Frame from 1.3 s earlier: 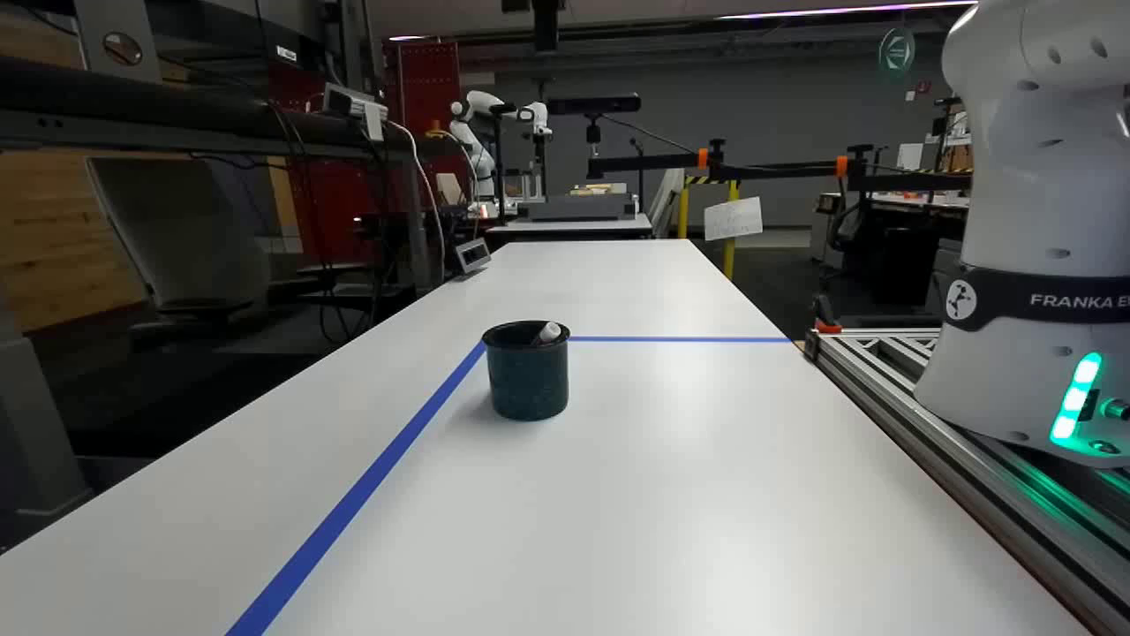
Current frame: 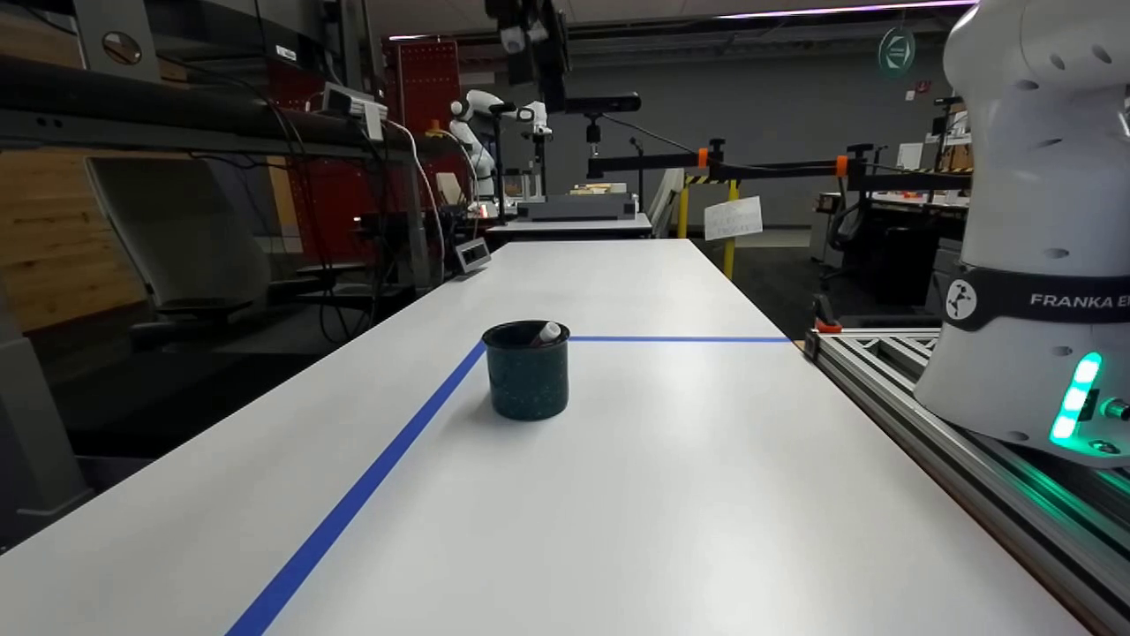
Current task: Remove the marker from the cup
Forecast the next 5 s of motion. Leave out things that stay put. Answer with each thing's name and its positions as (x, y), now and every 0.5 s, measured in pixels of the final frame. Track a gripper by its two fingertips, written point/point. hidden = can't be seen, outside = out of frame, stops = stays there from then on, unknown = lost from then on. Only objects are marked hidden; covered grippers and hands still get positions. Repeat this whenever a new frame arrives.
brown Expo marker: (526, 362) (526, 362) (526, 362) (526, 362) (526, 362) (526, 362) (526, 362) (525, 348) (530, 266) (502, 307) (480, 381)
gripper: (556, 114)/(527, 89) (560, 204)/(524, 197) (553, 257)/(515, 263) (541, 292)/(499, 305) (545, 306)/(510, 318) (543, 321)/(532, 325) (553, 335)/(538, 341) (551, 331)/(542, 335) (576, 228)/(568, 227) (520, 277)/(512, 280) (516, 375)/(511, 382)

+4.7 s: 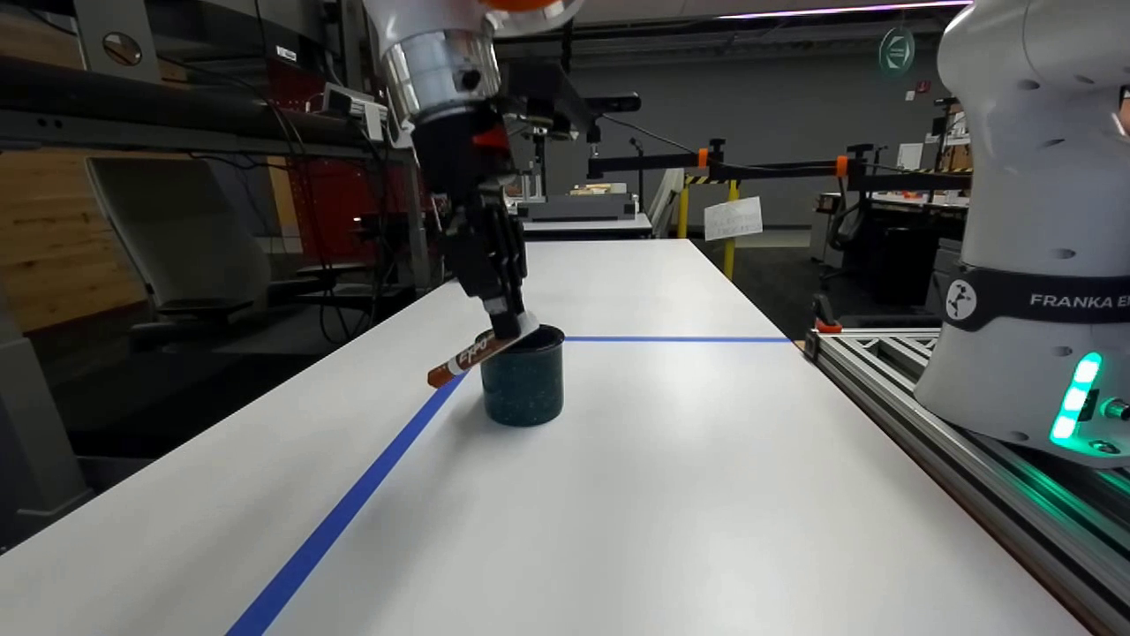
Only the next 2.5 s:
brown Expo marker: (484, 350) (476, 409) (475, 439) (478, 460) stops
gripper: (518, 332)/(512, 338) (511, 397)/(505, 405) (509, 424)/(502, 433) (529, 410)/(510, 441) (539, 279)/(507, 294) (536, 215)/(502, 226)

